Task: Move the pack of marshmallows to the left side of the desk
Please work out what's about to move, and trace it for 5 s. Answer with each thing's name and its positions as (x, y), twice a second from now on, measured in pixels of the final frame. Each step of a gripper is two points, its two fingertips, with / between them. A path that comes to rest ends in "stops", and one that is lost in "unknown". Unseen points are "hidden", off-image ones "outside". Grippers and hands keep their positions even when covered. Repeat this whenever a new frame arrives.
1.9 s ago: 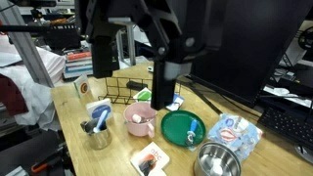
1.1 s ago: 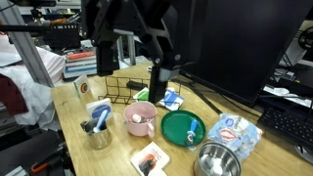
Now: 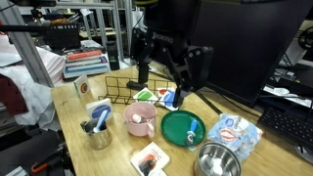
black two-finger gripper: (142, 83)/(177, 107) (151, 89)/(182, 113) (160, 91)/(189, 113) (167, 90)/(196, 110) (185, 95)/(212, 112) (198, 107)/(224, 124) (204, 117)/(229, 133) (206, 125)/(231, 140) (207, 129)/(230, 143) (217, 132)/(229, 140) (221, 134)/(224, 136)

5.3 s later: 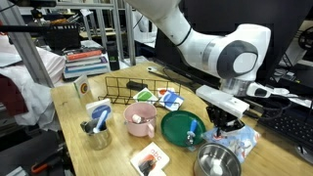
light blue marshmallow bag: (233, 141) (231, 132) (229, 110) (216, 83) (183, 68) (147, 57) (145, 58) (142, 58) (131, 50) (125, 52) (122, 57)
black two-finger gripper: (217, 135)/(219, 136) (222, 121)/(225, 123) (224, 97)/(227, 99) (212, 69)/(214, 71) (179, 55)/(181, 56) (144, 45)/(145, 46) (140, 46)/(142, 47) (138, 46)/(140, 47) (126, 38)/(128, 39) (121, 42)/(123, 43) (119, 48)/(121, 49)

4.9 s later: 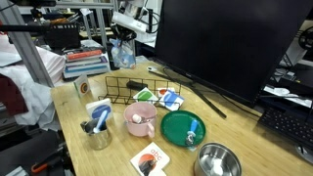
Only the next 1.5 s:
light blue marshmallow bag: (123, 55) (120, 62) (120, 71) (116, 82)
black two-finger gripper: (119, 45)/(121, 46) (117, 54)/(122, 56) (116, 56)/(131, 63) (116, 50)/(133, 57)

